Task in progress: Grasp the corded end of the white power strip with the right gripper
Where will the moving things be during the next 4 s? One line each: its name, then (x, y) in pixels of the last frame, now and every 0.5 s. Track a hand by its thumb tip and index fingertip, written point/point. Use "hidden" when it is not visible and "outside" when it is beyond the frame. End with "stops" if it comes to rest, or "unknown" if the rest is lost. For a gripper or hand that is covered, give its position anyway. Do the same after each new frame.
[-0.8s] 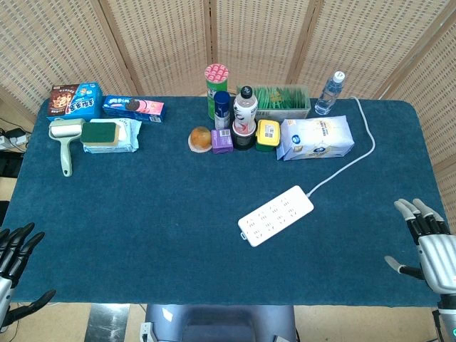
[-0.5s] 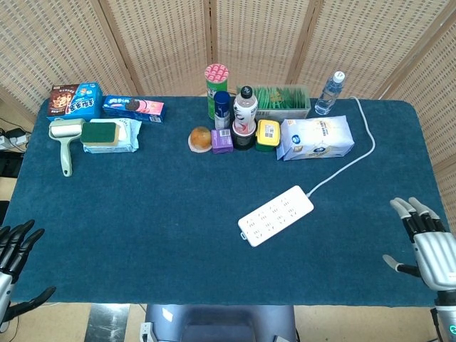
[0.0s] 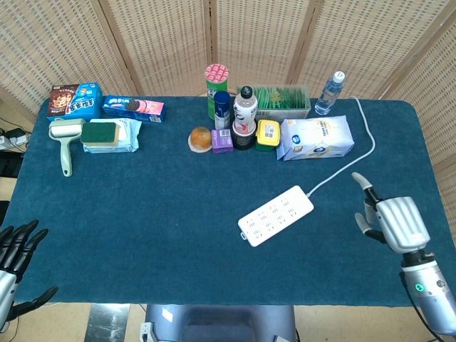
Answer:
left robot hand: (57, 288)/(47, 230) (58, 286)/(51, 229) (58, 285)/(51, 227) (61, 284)/(54, 226) (61, 282)/(54, 224) stops
right robot hand: (357, 214)/(353, 174) (317, 209)/(302, 192) (299, 208)/(286, 197) (300, 209)/(289, 200) (302, 209)/(291, 200) (305, 208)/(295, 200) stops

